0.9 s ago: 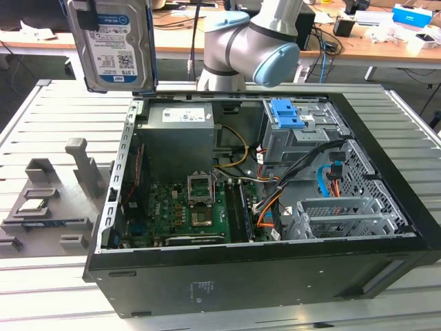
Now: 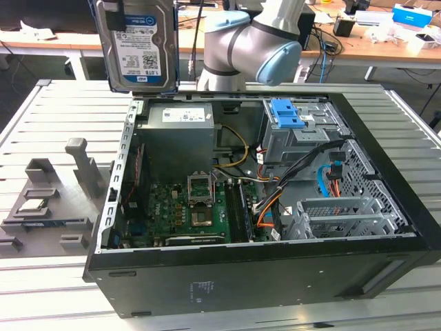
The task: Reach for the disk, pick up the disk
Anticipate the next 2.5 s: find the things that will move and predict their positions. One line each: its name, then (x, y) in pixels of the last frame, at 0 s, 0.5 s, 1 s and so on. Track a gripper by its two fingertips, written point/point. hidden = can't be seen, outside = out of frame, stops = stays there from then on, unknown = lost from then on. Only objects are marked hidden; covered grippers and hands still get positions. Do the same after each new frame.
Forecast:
hard disk in blue caddy: (137, 41) (156, 41) (171, 41) (188, 42) (202, 42) (214, 43)
gripper: (116, 24)/(113, 32) (136, 25)/(133, 32) (151, 25)/(149, 33) (166, 26)/(165, 33) (180, 26)/(180, 34) (194, 27)/(195, 34)

